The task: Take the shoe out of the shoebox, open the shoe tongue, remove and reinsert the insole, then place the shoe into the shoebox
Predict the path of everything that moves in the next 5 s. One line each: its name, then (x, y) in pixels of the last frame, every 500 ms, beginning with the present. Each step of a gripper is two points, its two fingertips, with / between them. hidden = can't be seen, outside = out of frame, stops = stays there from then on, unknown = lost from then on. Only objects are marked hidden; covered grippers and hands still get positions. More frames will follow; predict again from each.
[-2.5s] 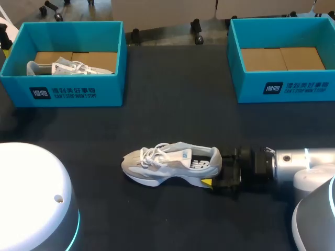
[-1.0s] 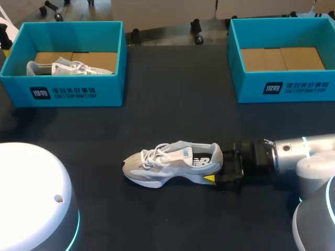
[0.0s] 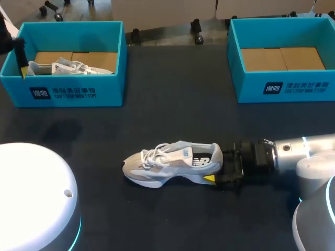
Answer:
robot's left gripper: (21, 78)/outside (18, 82)/outside (33, 107)/(16, 127) (31, 113)/(30, 133) (44, 129)/(62, 145) (54, 132)/(82, 139) (73, 139)/(102, 141) (110, 149)/(141, 151) (134, 149)/(166, 150) (146, 149)/(178, 150) (163, 151)/(194, 151)

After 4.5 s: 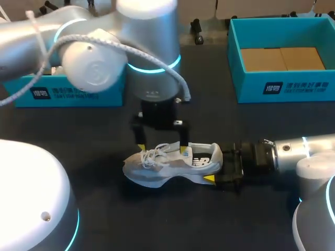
robot's left gripper: (148, 150)/(180, 151) (164, 152)/(194, 151) (166, 152)/(195, 153) (165, 155)/(193, 158) (164, 154)/(188, 157) (169, 153)/(183, 154) (170, 151)/(175, 152) (161, 149)/(163, 149) (144, 150)/(145, 150) (135, 160)/(136, 159) (130, 151)/(144, 149)

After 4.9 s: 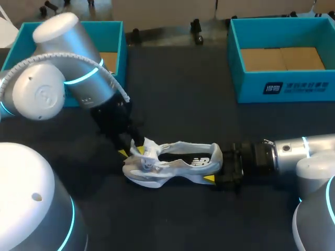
robot's left gripper: (130, 155)/(141, 153) (136, 138)/(154, 138) (163, 138)/(164, 139) (173, 141)/(173, 141) (187, 143)/(187, 143) (195, 151)/(195, 151) (198, 153)/(198, 153) (198, 158)/(198, 159) (187, 164)/(187, 164) (182, 171)/(182, 172) (182, 173)/(182, 176)

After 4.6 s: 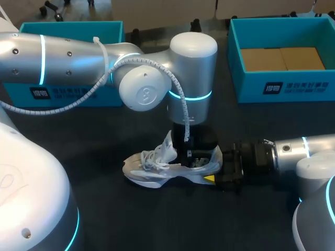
black insole with white logo: (176, 164) (176, 164) (176, 165) (177, 164) (177, 164) (177, 163) (176, 162) (176, 160) (176, 158) (176, 156) (177, 155)
robot's left gripper: (181, 173)/(181, 173) (182, 172)/(182, 177) (184, 171)/(184, 176) (185, 169)/(186, 174) (186, 161)/(187, 167) (187, 161)/(188, 163) (187, 160)/(187, 162) (185, 156)/(185, 158) (184, 156)/(184, 157) (180, 150)/(180, 151) (180, 151)/(180, 151)

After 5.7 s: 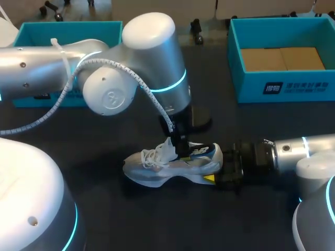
robot's left gripper: (186, 150)/(186, 159) (189, 153)/(189, 162) (194, 157)/(195, 164) (197, 160)/(198, 160) (201, 156)/(201, 157) (200, 161)/(200, 161) (201, 163)/(201, 163) (202, 162)/(202, 162) (199, 160)/(203, 171) (199, 159)/(203, 168) (199, 157)/(203, 165)

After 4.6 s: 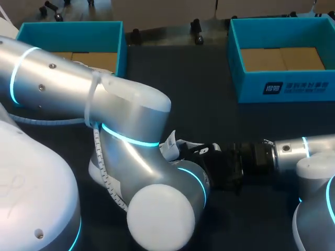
robot's left gripper: (199, 159)/(203, 168) (199, 157)/(202, 165) (198, 154)/(201, 162) (198, 155)/(201, 162) (201, 157)/(201, 158) (199, 155)/(201, 162) (196, 153)/(198, 160) (196, 154)/(198, 161) (196, 156)/(199, 163) (199, 157)/(201, 164) (200, 156)/(203, 162)

